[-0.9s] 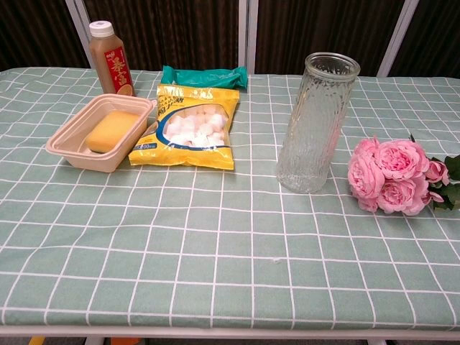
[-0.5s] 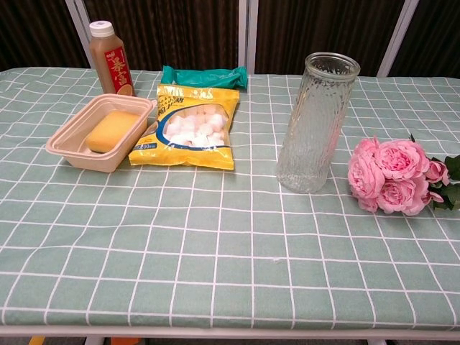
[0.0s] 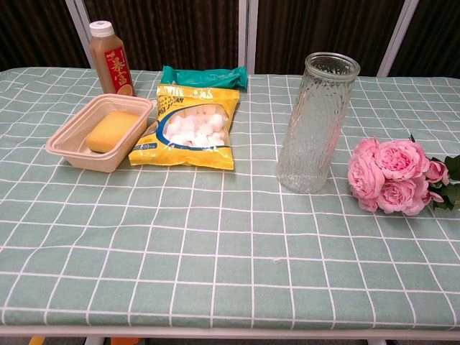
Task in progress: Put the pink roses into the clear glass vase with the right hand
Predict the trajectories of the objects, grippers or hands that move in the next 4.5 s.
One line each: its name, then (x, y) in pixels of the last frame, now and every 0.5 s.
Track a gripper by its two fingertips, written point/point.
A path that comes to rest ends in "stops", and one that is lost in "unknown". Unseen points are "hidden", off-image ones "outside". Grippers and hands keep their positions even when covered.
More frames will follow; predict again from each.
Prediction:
pink rose bouquet: (407, 178) (407, 178) (409, 180) (428, 143) hidden hidden (331, 10) (328, 26) (352, 25) (339, 42)
right gripper: outside (376, 127)/(420, 203) (382, 141)/(418, 204) outside outside outside outside outside outside (345, 14)/(356, 1)

